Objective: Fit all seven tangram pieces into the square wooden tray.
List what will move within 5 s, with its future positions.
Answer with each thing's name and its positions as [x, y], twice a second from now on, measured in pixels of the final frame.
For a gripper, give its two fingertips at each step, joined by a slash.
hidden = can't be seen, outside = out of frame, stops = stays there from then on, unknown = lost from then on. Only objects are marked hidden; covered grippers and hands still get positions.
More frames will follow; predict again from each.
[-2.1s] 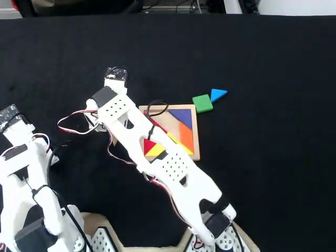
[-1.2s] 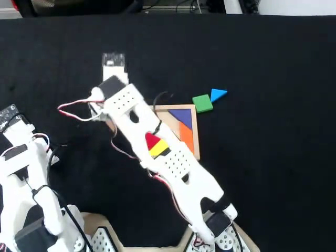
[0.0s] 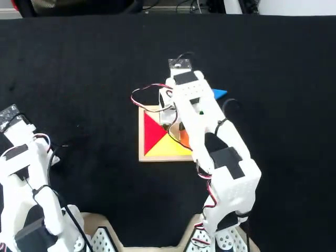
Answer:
right gripper: [171, 130]/[182, 129] [172, 132]/[182, 130] [172, 132]/[183, 129] [171, 131]/[184, 127] [176, 126]/[189, 123] [196, 114]/[210, 111] [206, 106]/[221, 104] [206, 105]/[220, 102] [205, 101]/[220, 97] [204, 104]/[220, 99] [202, 105]/[220, 98]

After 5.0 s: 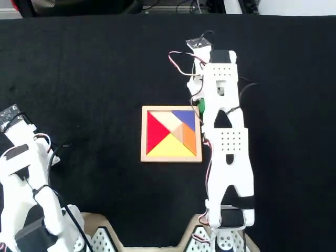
green square piece: [205, 104] [203, 103] [201, 103] [200, 103] [200, 103] [202, 103] [206, 103] [201, 104] [190, 108] [176, 120] [168, 128]
purple triangle: [187, 118] [185, 118] [183, 118] stops
right gripper: [202, 105]/[220, 98] [201, 104]/[220, 97] [200, 103]/[219, 95] [198, 102]/[218, 95] [195, 104]/[215, 95] [194, 106]/[214, 97] [198, 107]/[215, 98] [194, 108]/[209, 100] [182, 112]/[198, 103] [170, 125]/[184, 115] [162, 133]/[175, 122]

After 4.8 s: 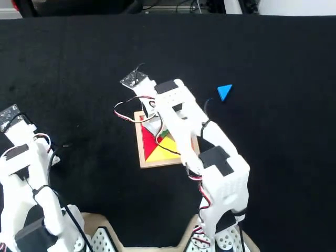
green square piece: [168, 129] [169, 126] [171, 123] stops
right gripper: [162, 134]/[175, 123] [163, 132]/[176, 121] [163, 128]/[178, 117] [160, 122]/[176, 112] [160, 117]/[177, 107] [180, 107]/[197, 100] [209, 94]/[227, 93] [220, 88]/[239, 92] [218, 90]/[236, 94] [218, 92]/[234, 94] [219, 92]/[234, 92]

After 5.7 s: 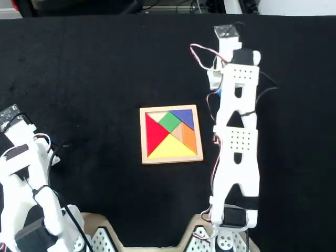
right gripper: [220, 92]/[233, 90] [219, 84]/[231, 83] [218, 96]/[230, 92] [219, 93]/[230, 88] [223, 96]/[234, 92] [225, 98]/[235, 94] [227, 98]/[237, 94] [228, 97]/[238, 92] [225, 96]/[235, 90] [209, 102]/[218, 95] [178, 115]/[184, 106]

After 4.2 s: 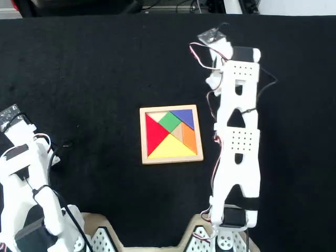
left gripper: [42, 166]/[45, 164] [42, 166]/[45, 164] [42, 166]/[45, 164] [42, 166]/[45, 164] [42, 166]/[45, 164] [42, 166]/[45, 164] [40, 158]/[43, 157] [31, 127]/[35, 126] [31, 118]/[35, 118] [43, 126]/[47, 126] [63, 145]/[67, 145]
right gripper: [224, 95]/[233, 89] [200, 106]/[207, 98] [164, 121]/[169, 111] [159, 118]/[163, 108] [158, 114]/[162, 104] [161, 105]/[167, 95] [179, 75]/[189, 68] [219, 40]/[226, 37] [248, 111]/[254, 109] [251, 144]/[256, 143] [235, 152]/[240, 151]

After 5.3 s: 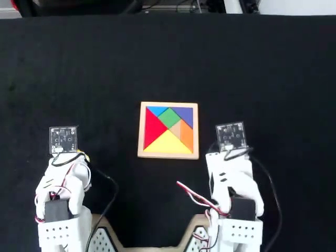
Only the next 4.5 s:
left gripper: [76, 156]/[79, 156] [76, 169]/[79, 169] stops
right gripper: [226, 157]/[230, 156] [227, 171]/[232, 170] stops

